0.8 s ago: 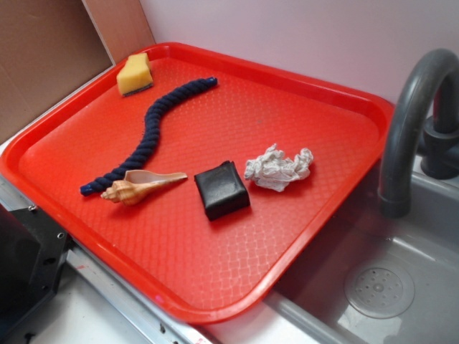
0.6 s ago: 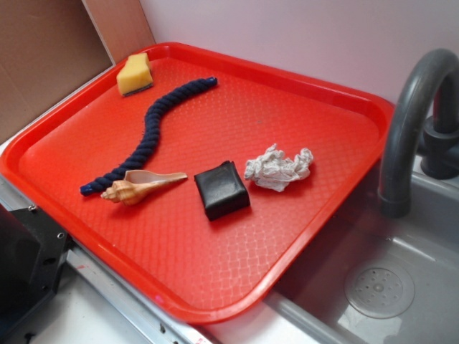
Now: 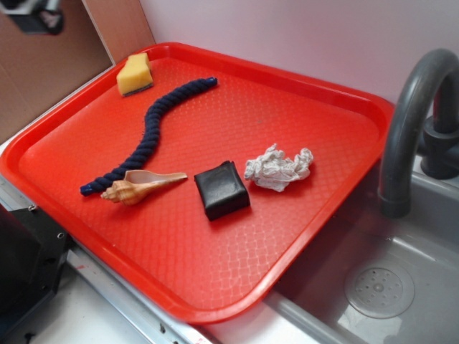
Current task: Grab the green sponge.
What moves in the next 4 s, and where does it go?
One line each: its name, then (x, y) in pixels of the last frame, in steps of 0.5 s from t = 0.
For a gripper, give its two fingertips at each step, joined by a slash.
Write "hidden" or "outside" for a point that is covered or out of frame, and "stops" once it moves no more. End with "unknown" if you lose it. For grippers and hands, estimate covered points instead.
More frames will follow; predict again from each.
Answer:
yellow and green sponge: (135, 75) (135, 75) (135, 75) (135, 75) (134, 75) (132, 76) (131, 77) (108, 53) (60, 16)
robot's right gripper: outside/(48, 29) (40, 32)/(95, 31) (73, 41)/(120, 40) (98, 58)/(139, 58) (122, 62)/(160, 59) (125, 73)/(162, 70) (127, 75)/(154, 73) (108, 57)/(128, 56) (76, 15)/(95, 12)

